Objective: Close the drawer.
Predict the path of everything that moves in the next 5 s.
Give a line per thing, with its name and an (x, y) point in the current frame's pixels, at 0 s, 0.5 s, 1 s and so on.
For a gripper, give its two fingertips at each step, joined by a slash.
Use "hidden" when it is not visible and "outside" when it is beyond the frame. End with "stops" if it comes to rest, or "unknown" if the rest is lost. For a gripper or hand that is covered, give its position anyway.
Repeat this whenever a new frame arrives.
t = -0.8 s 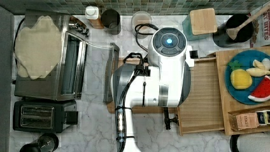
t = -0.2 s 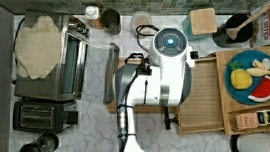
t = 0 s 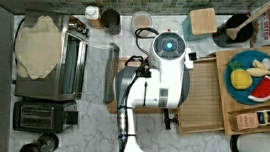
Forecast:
wooden drawer with black handle: (200, 96) (200, 96) (200, 96) (200, 96) (200, 96) (200, 96) (205, 95) (218, 94) (229, 93) (236, 92) (243, 91)
gripper: (161, 74)/(157, 72) (157, 81)/(153, 80) (153, 84)/(150, 84) (150, 92)/(147, 91) (152, 91)/(149, 91) (156, 94)/(153, 94) (166, 94)/(163, 94) (176, 91)/(173, 92) (198, 90)/(195, 90) (206, 89)/(202, 89) (206, 89)/(202, 89)

